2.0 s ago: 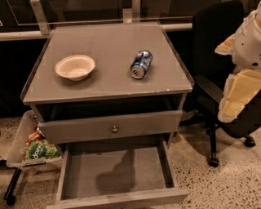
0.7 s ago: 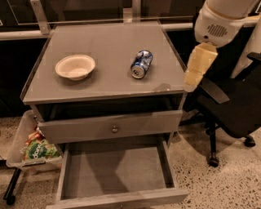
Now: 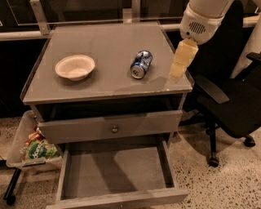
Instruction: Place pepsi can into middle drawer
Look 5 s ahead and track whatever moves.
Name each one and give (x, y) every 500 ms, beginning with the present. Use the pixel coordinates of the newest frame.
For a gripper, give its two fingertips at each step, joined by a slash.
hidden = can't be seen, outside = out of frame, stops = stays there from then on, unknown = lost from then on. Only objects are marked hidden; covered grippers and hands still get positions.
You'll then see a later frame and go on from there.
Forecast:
robot gripper with yellow fingers: (173, 80)/(193, 38) (158, 73)/(185, 40) (146, 64)/(181, 41) (144, 64)/(179, 42) (142, 63)/(178, 45) (138, 62)/(176, 46) (135, 61)/(173, 48) (125, 58)/(165, 44) (119, 58)/(162, 44) (120, 60)/(160, 48) (118, 61)/(158, 50)

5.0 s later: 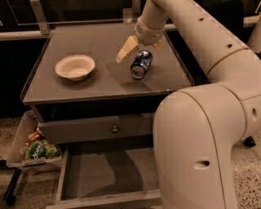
blue pepsi can: (142, 64) (142, 64) (142, 64) (142, 63) (142, 62) (143, 61) (144, 60) (150, 64) (157, 67) (162, 75) (167, 83)
robot gripper with yellow fingers: (118, 61)/(158, 50) (123, 63)/(161, 53) (126, 65)/(160, 56) (130, 66)/(157, 58) (133, 67)/(154, 60) (135, 66)/(154, 59) (137, 66)/(155, 58) (143, 69)/(161, 61) (149, 73)/(168, 64) (154, 81)/(173, 72) (158, 90)/(179, 80)

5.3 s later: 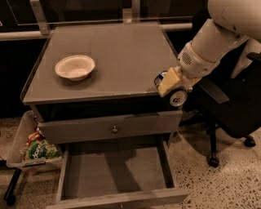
blue pepsi can: (170, 89) (170, 93) (170, 107) (162, 122) (155, 137) (146, 150) (142, 153) (138, 158) (134, 161) (129, 164) (127, 166)
robot gripper with yellow fingers: (162, 95)/(183, 84) (161, 99)/(183, 89) (160, 113)/(181, 103) (153, 127)/(173, 120) (145, 141)/(165, 138) (137, 153)/(156, 152) (133, 155)/(152, 155) (130, 159)/(147, 160) (125, 162)/(142, 164) (122, 165)/(138, 167) (119, 167)/(135, 170)

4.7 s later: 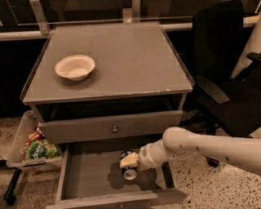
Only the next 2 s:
blue pepsi can: (128, 165) (126, 167) (124, 171) (123, 175) (122, 179)
robot gripper with yellow fingers: (121, 166)/(137, 168) (118, 168)/(134, 171) (116, 171)/(132, 175) (116, 175)/(131, 178) (115, 179)/(130, 182)

